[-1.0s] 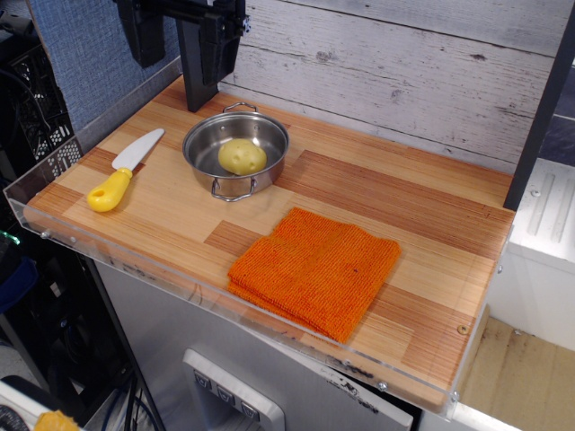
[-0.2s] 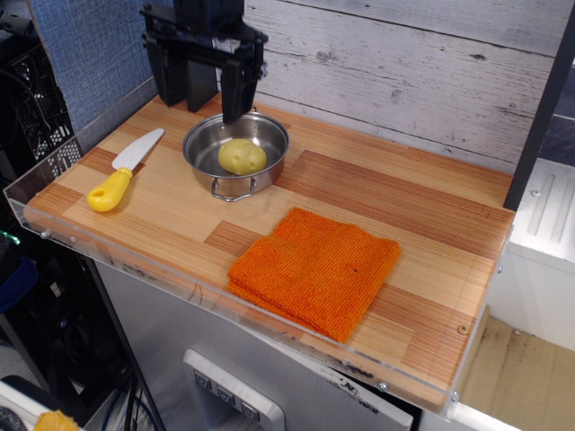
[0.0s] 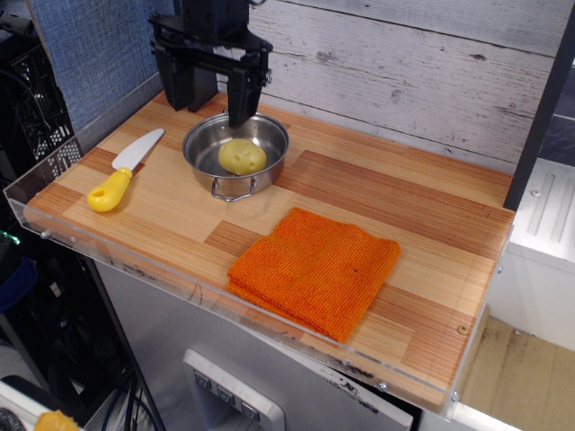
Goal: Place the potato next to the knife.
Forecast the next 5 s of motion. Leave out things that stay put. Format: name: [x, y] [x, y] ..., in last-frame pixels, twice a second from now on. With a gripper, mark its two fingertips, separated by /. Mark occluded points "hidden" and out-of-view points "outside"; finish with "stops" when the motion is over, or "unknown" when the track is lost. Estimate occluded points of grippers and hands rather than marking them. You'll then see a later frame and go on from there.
yellow potato: [242, 157] [240, 157] [238, 157] [236, 157] [236, 158] [203, 77] [166, 136] [134, 198] [145, 207] [148, 197] [139, 197]
black robot gripper: [180, 109]/[238, 126] [195, 128]/[250, 146] [210, 148]/[261, 166] [210, 156]/[260, 172] [211, 163]/[260, 174] [175, 88]/[234, 103] [140, 144]/[199, 169] [110, 205]/[160, 229] [122, 213]/[170, 235] [124, 202]/[171, 224] [116, 203]/[164, 224]

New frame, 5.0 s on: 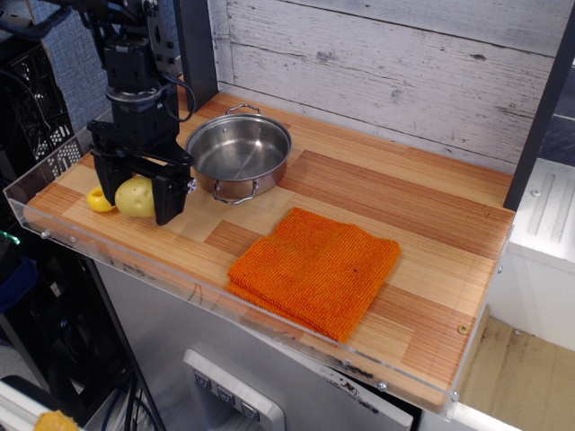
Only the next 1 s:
yellow potato: [139, 197] [143, 203] [149, 207]
black robot gripper: [116, 203]/[164, 224] [105, 161]/[159, 181] [89, 83]/[149, 101]

